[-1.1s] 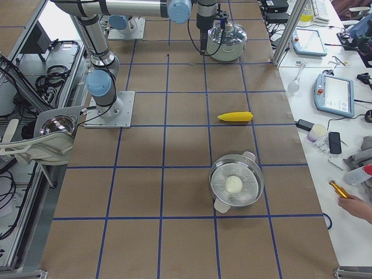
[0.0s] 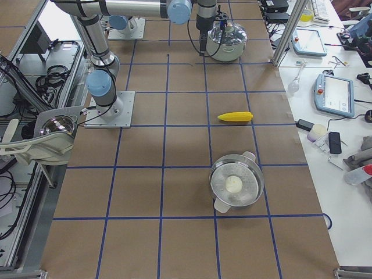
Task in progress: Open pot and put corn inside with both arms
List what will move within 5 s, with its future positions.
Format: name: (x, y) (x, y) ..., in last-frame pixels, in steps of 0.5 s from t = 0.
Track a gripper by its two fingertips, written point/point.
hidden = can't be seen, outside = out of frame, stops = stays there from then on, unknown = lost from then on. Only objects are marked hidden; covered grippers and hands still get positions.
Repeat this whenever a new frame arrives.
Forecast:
yellow corn cob: (235, 117) (235, 117) (235, 117) (235, 117) (235, 117) (235, 117) (235, 117) (235, 117) (236, 116) (242, 107) (236, 79)
glass pot lid: (227, 33) (227, 33) (227, 33) (227, 33) (227, 33) (227, 33) (227, 33) (227, 31) (226, 27) (224, 7) (217, 9)
right gripper: (202, 56)/(202, 51) (202, 56)/(202, 51) (205, 59)/(205, 54) (208, 63)/(209, 58) (213, 72)/(214, 67) (224, 92)/(225, 87) (233, 111)/(233, 105) (237, 120)/(237, 114) (237, 120)/(237, 114) (242, 112)/(242, 106) (236, 84)/(236, 78)

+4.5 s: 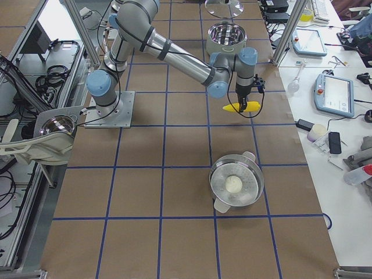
yellow corn cob: (242, 107) (236, 79) (231, 50) (226, 28) (227, 33) (227, 38) (227, 41) stops
glass pot lid: (224, 6) (217, 9) (209, 13) (203, 15) (203, 17) stops
right gripper: (242, 112)/(242, 106) (236, 83)/(236, 78) (230, 55)/(230, 49) (226, 31)/(226, 26) (227, 29)/(226, 24) (228, 28)/(227, 23) (226, 29)/(225, 25) (217, 37)/(217, 32) (209, 44)/(209, 40) (203, 50)/(204, 46) (200, 54)/(201, 49)

